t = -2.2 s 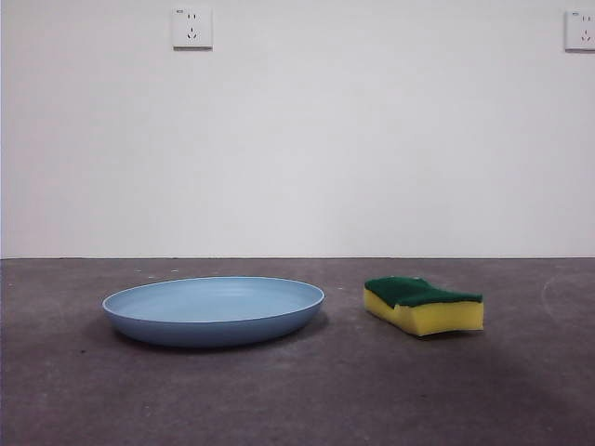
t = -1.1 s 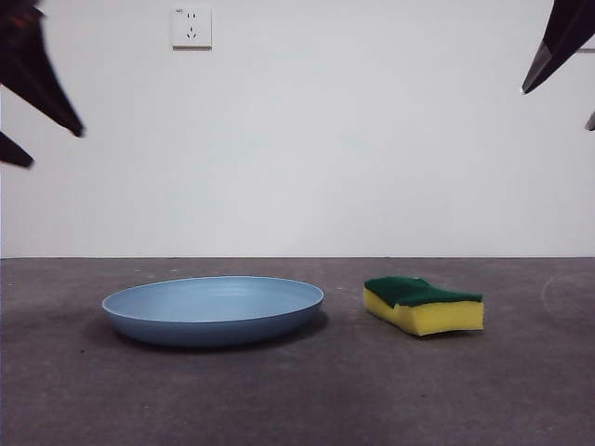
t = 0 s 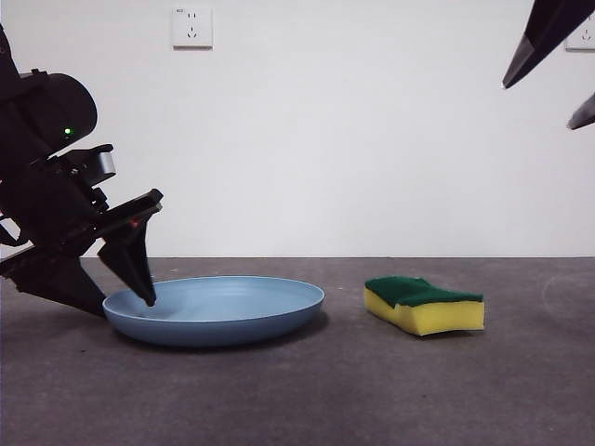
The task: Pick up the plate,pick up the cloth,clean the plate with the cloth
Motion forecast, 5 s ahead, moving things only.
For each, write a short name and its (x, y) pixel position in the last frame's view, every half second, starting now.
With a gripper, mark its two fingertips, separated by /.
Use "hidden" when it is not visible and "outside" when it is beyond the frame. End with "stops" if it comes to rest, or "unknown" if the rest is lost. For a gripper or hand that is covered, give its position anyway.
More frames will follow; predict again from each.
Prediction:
blue plate: (213, 311) (204, 196) (149, 109) (143, 133) (179, 197) (277, 198) (308, 184) (309, 194) (302, 200) (256, 233) (209, 298)
yellow and green sponge: (424, 306) (424, 306) (423, 306) (412, 284) (369, 174) (298, 144) (313, 172) (379, 191) (352, 190) (323, 111) (398, 69)
left gripper: (152, 303)/(115, 318) (124, 183)/(116, 181) (63, 90)/(56, 88) (58, 110)/(51, 108) (95, 169)/(87, 167) (183, 172)/(174, 170) (205, 162)/(197, 160) (209, 166)/(200, 164) (206, 167)/(198, 165) (169, 204)/(160, 202) (139, 270)/(111, 267)
right gripper: (504, 86)/(569, 126) (421, 164)/(482, 185) (401, 292)/(447, 291) (411, 275)/(424, 275) (371, 161)/(382, 162) (302, 125)/(315, 127) (317, 155)/(330, 155) (376, 184)/(389, 184) (351, 183)/(364, 184) (326, 101)/(338, 103) (401, 56)/(413, 58)

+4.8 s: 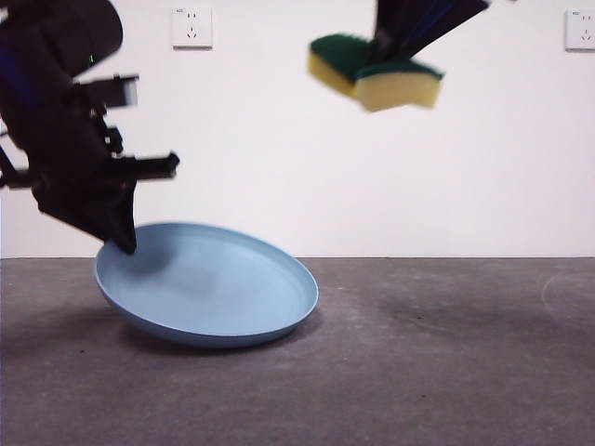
blue plate: (206, 285) (211, 313) stops
yellow and green sponge: (376, 72) (425, 69) (421, 233) (432, 305) (437, 308) stops
left gripper: (131, 252)/(123, 250) (149, 287)/(98, 284) (168, 87)/(119, 99) (143, 53)/(92, 70) (141, 56)/(90, 72) outside (57, 20)/(52, 26) (41, 86)/(36, 92) (22, 107)/(17, 114) outside outside
right gripper: (378, 59)/(390, 61) (427, 56)/(440, 57) (417, 225)/(430, 225) (409, 292)/(453, 288) (397, 275)/(470, 277) outside (495, 21)/(499, 26) (495, 37)/(500, 43) (495, 43)/(500, 49) stops

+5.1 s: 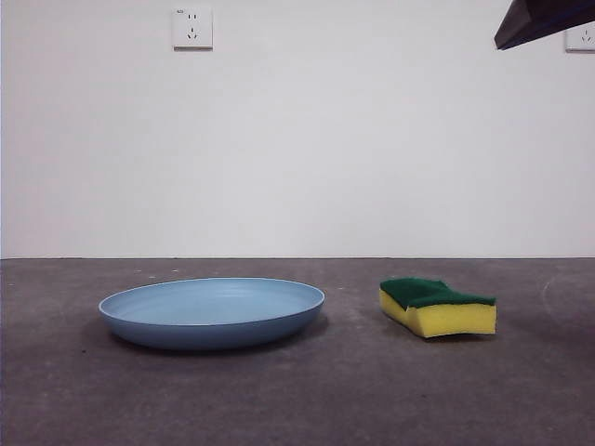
right gripper: (495, 43)/(499, 49) (495, 43)/(499, 49) (495, 43)/(499, 49) (510, 34)/(514, 40) (561, 3)/(564, 8) outside outside outside outside outside outside

